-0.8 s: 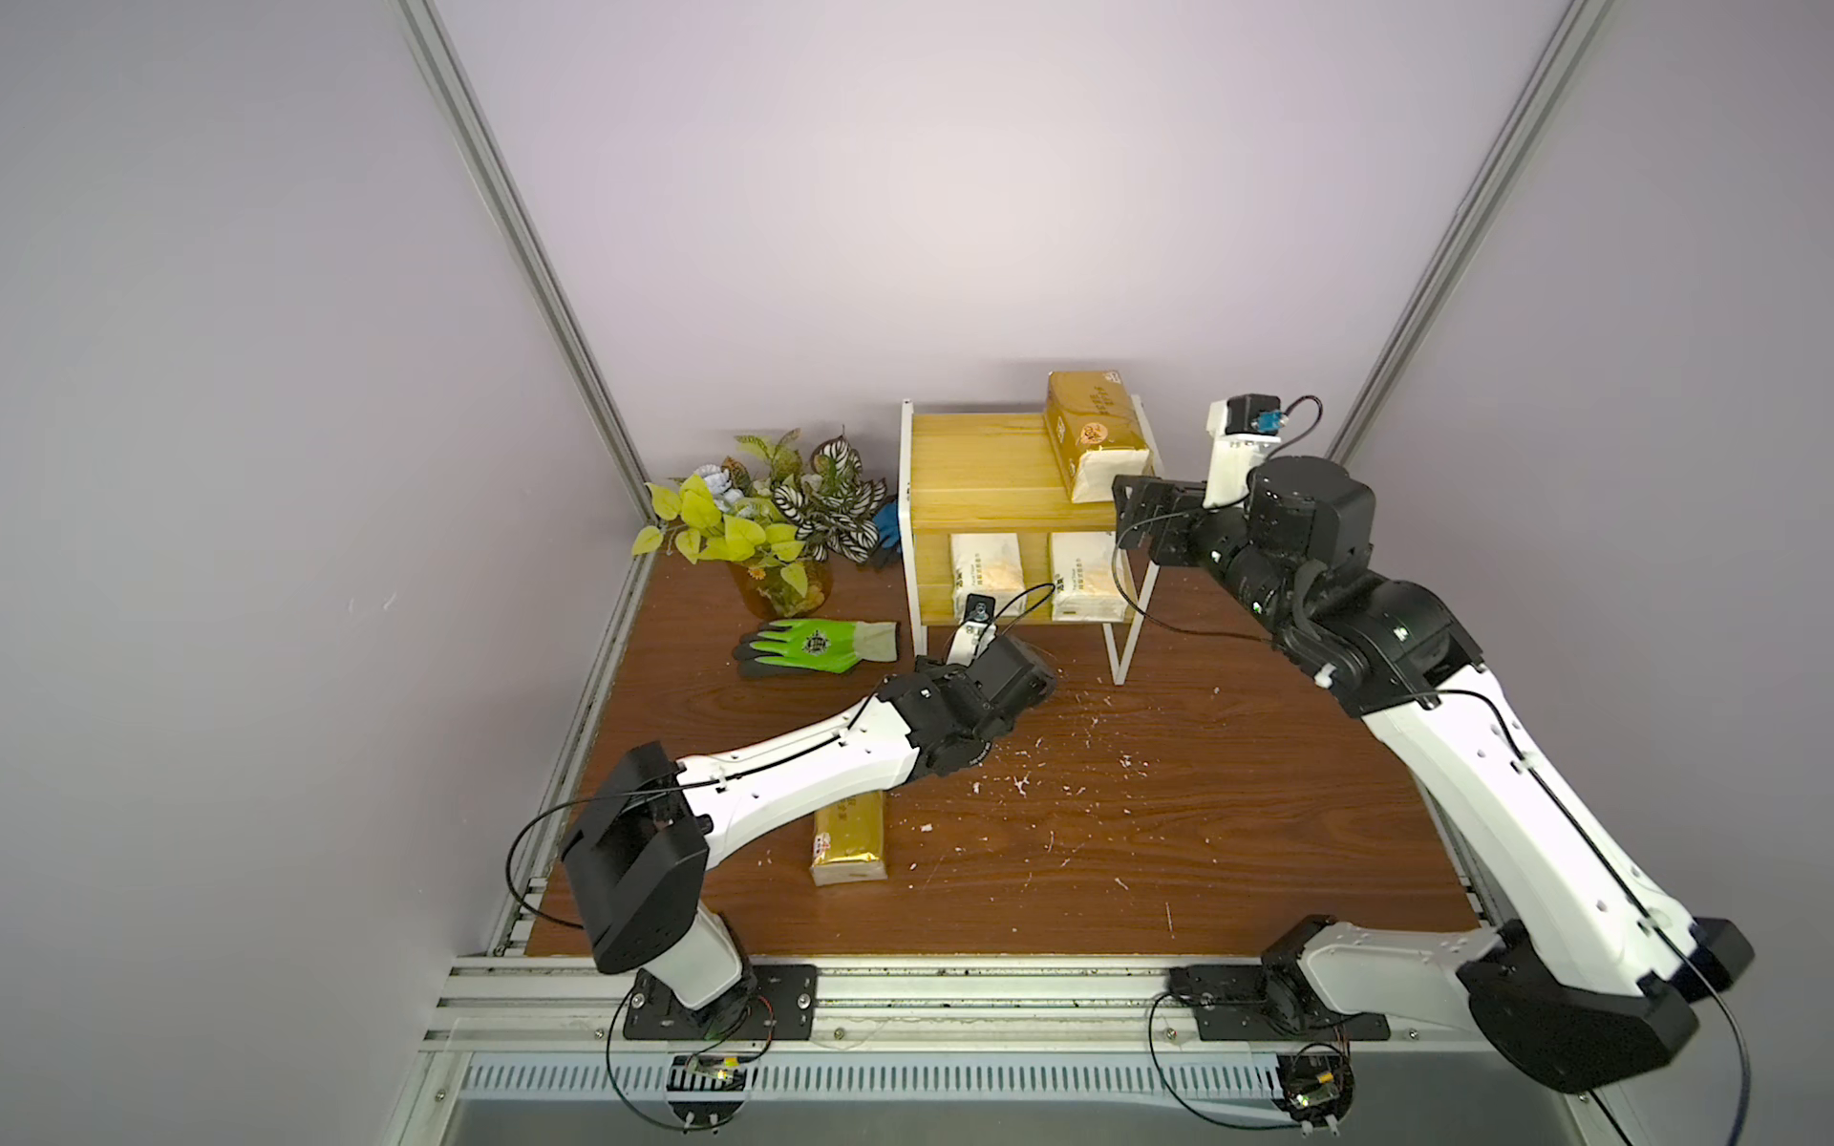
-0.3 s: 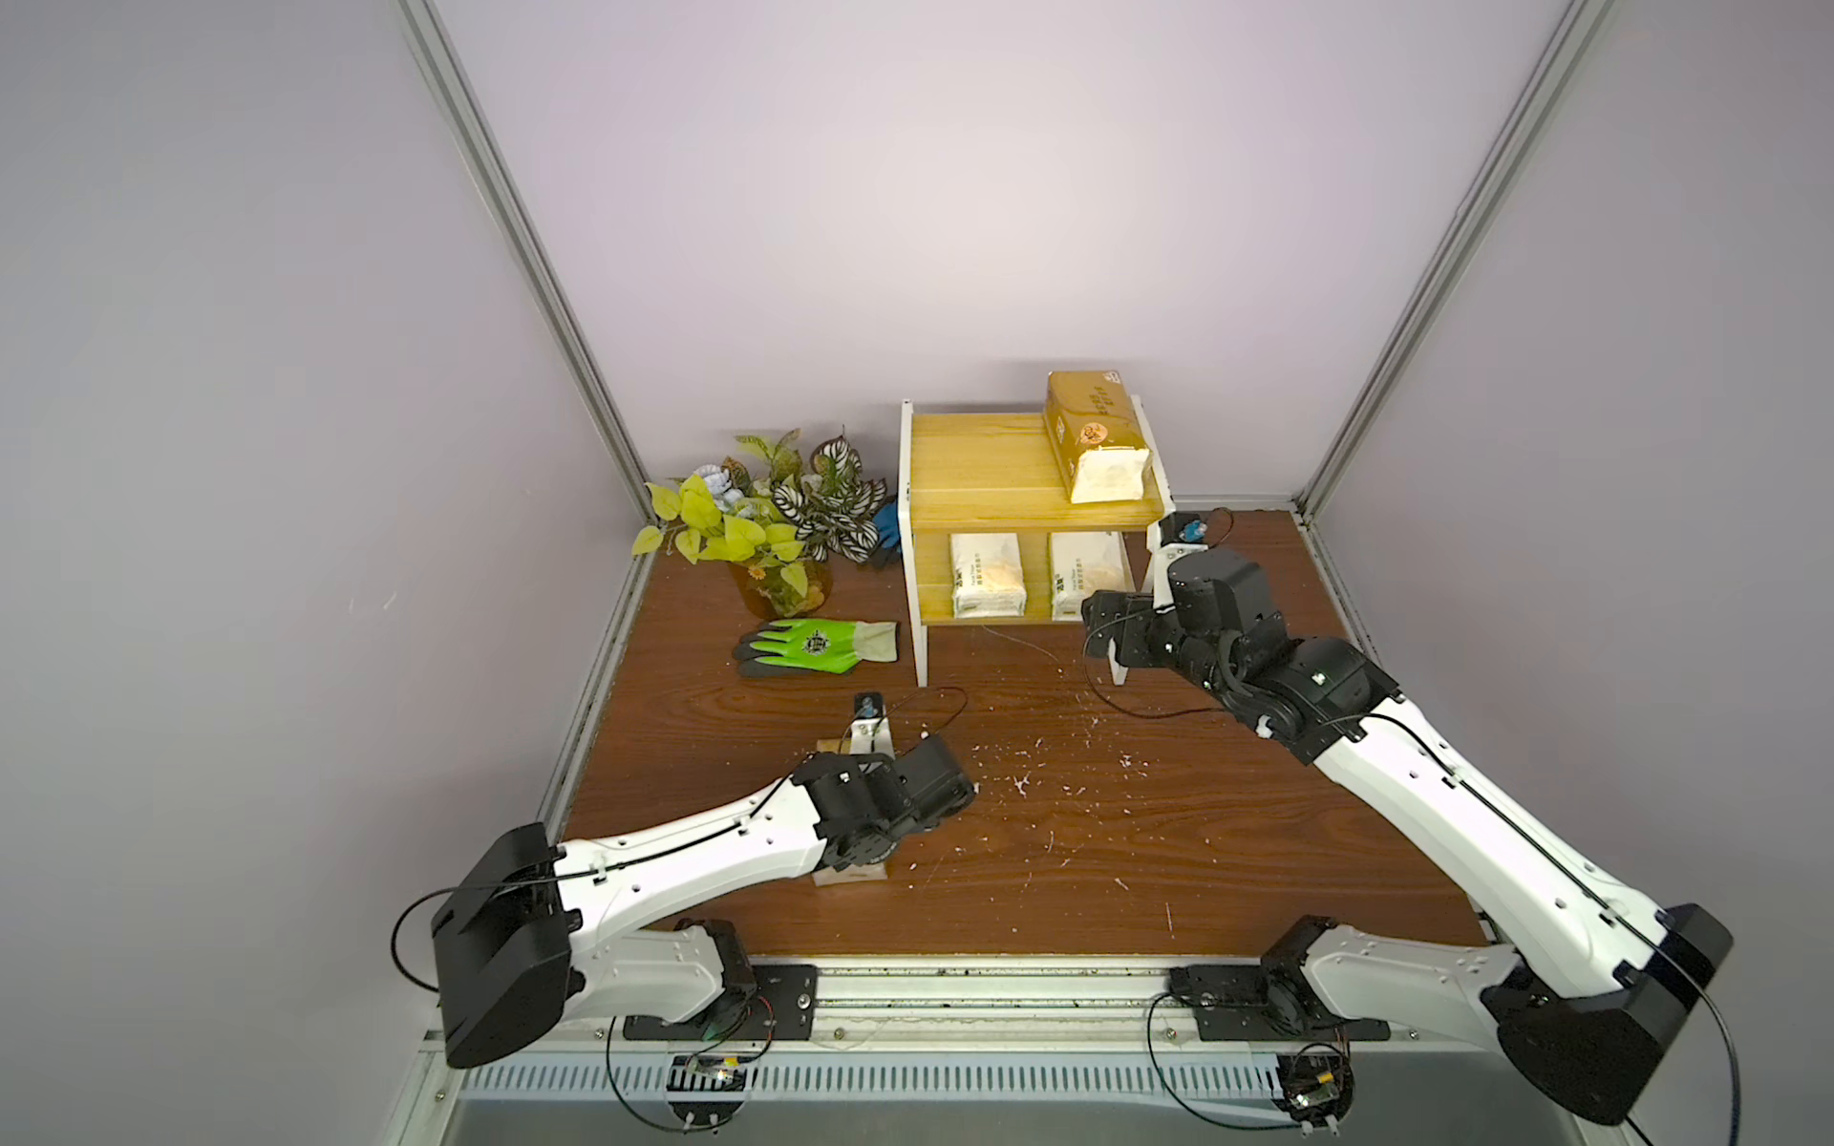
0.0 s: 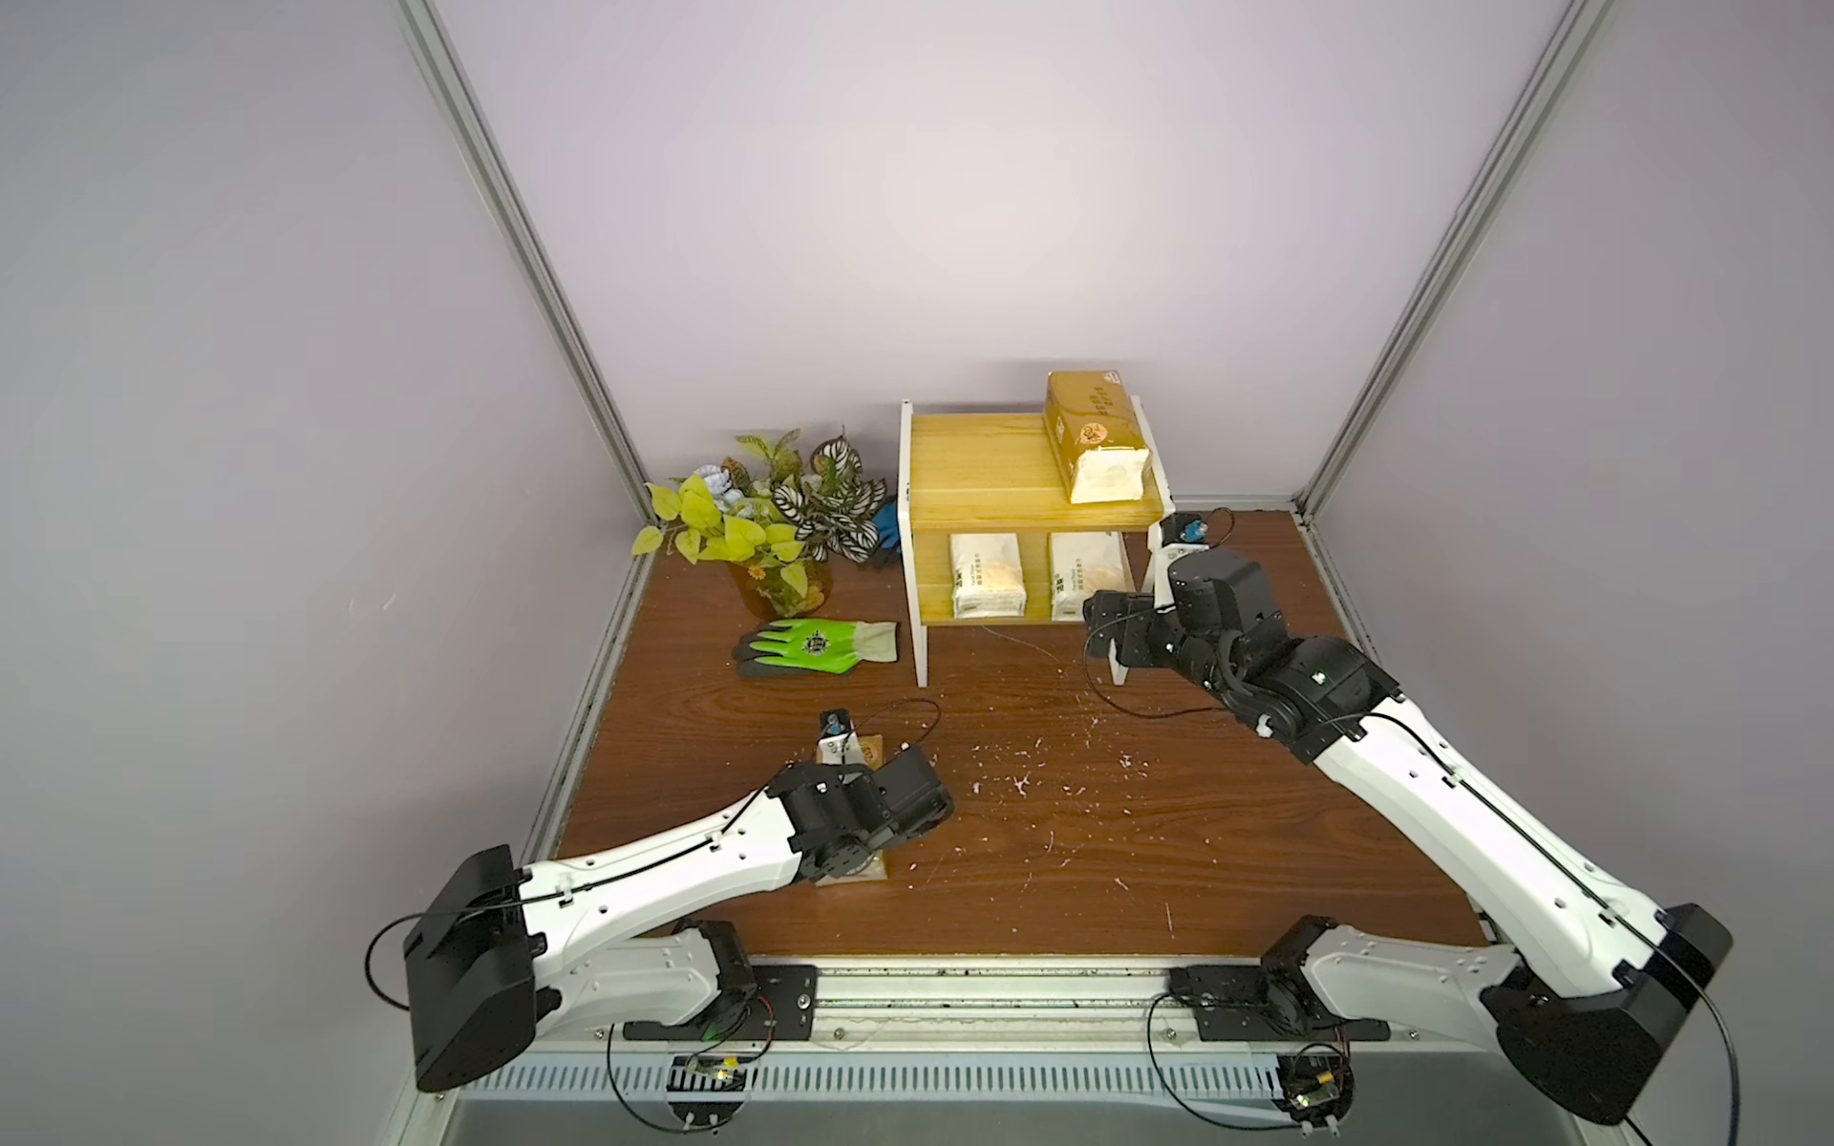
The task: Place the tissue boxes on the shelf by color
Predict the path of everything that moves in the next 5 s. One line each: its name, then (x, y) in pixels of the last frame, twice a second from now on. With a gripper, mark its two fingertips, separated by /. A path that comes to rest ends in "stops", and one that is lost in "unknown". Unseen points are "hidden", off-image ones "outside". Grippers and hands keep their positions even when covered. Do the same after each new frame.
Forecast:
gold tissue pack: (851, 811) (849, 809) (847, 807) (871, 784) (945, 723) (979, 657) (984, 531) (989, 442) (988, 429) (981, 440) (977, 447)
left gripper: (802, 785)/(888, 782) (802, 803)/(887, 796) (806, 814)/(883, 805) (834, 789)/(904, 786) (903, 729)/(975, 742) (934, 669)/(1009, 690) (936, 548)/(1017, 566) (944, 462)/(1027, 476) (945, 447)/(1028, 456) (934, 454)/(1033, 460) (911, 486)/(1017, 488)
right gripper: (1086, 630)/(1089, 599) (1083, 630)/(1085, 599) (1079, 634)/(1083, 602) (1079, 640)/(1083, 609) (1084, 642)/(1087, 609) (1095, 635)/(1099, 602) (1107, 630)/(1113, 597) (1120, 630)/(1126, 596) (1131, 634)/(1137, 599) stops

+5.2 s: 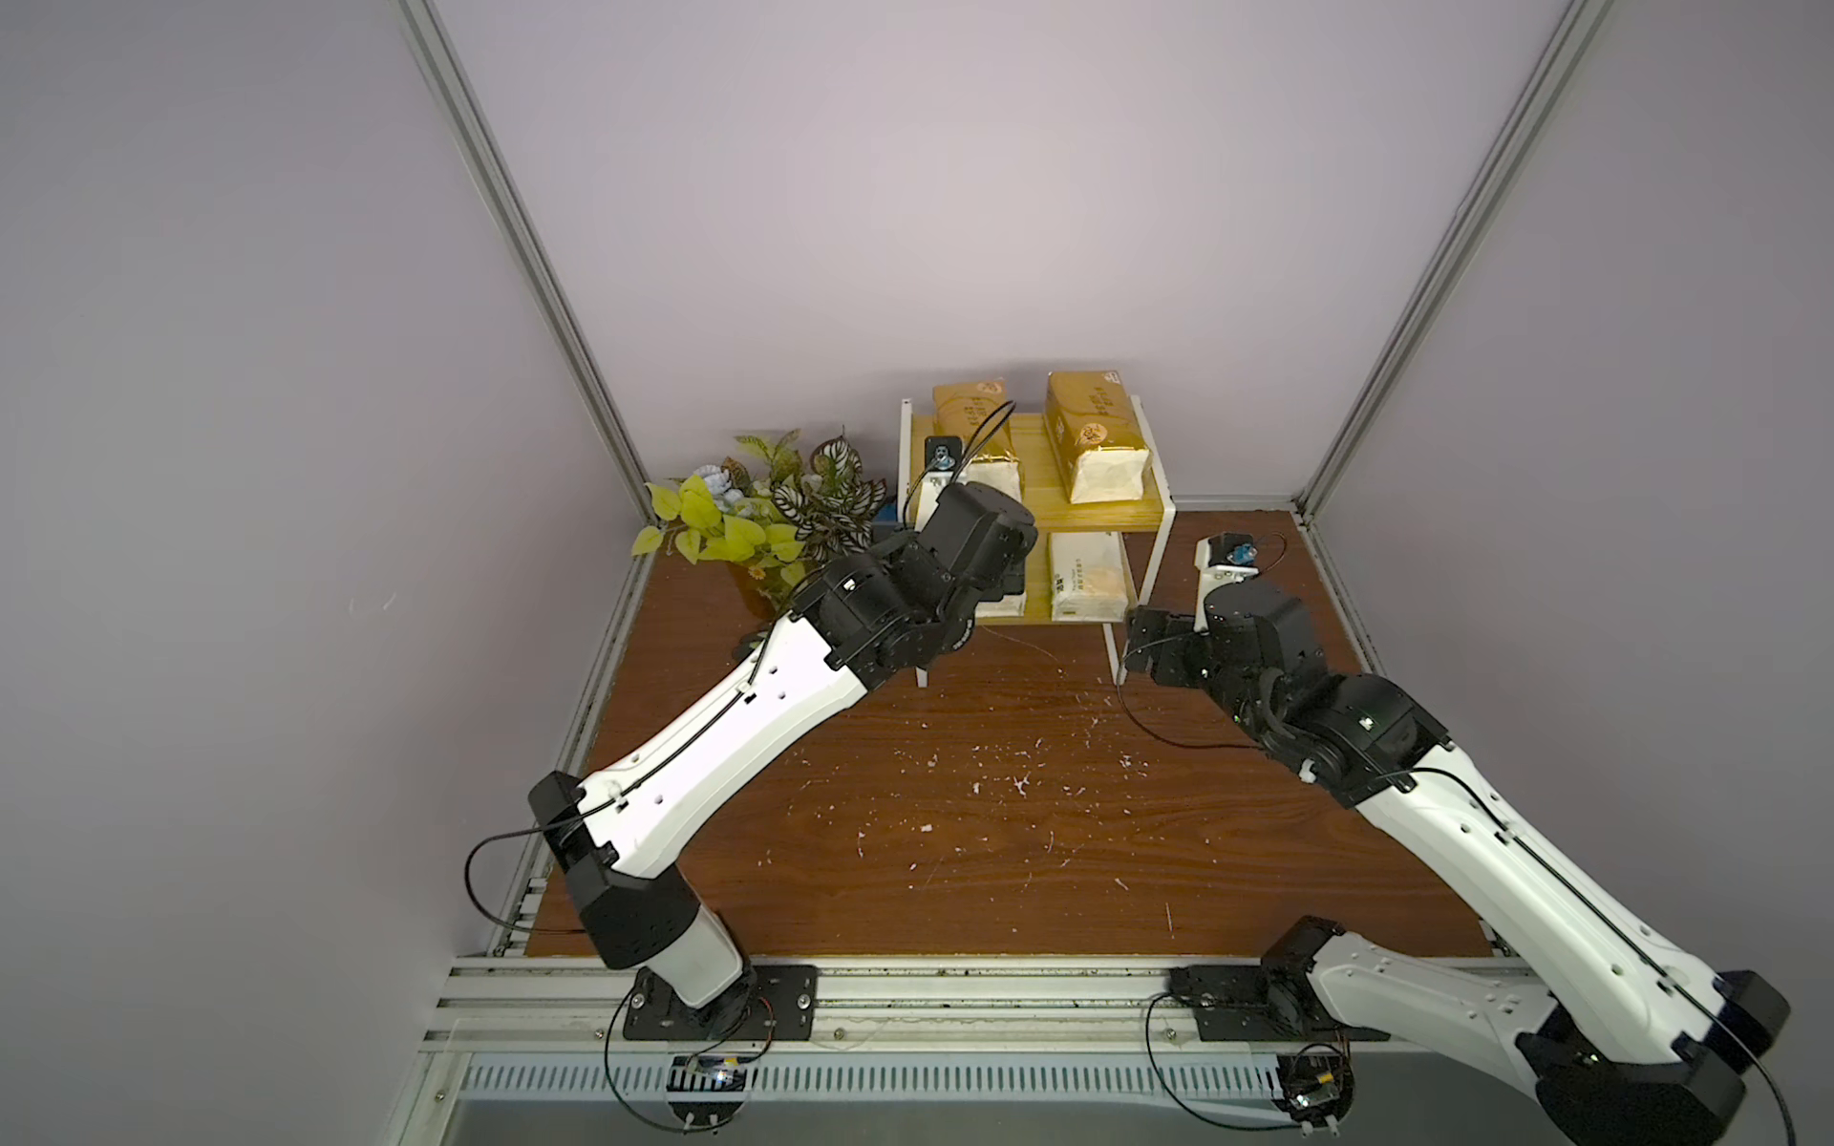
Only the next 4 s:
left gripper: (900, 504)/(1003, 504) (805, 642)/(891, 627) (695, 689)/(786, 677) (707, 667)/(799, 664) (692, 656)/(783, 649) (685, 666)/(777, 655) stops
right gripper: (1126, 645)/(1135, 610) (1152, 679)/(1169, 639) (1193, 690)/(1288, 709) (1209, 688)/(1318, 709) (1210, 676)/(1314, 693) (1211, 674)/(1308, 687) (1206, 664)/(1300, 673) stops

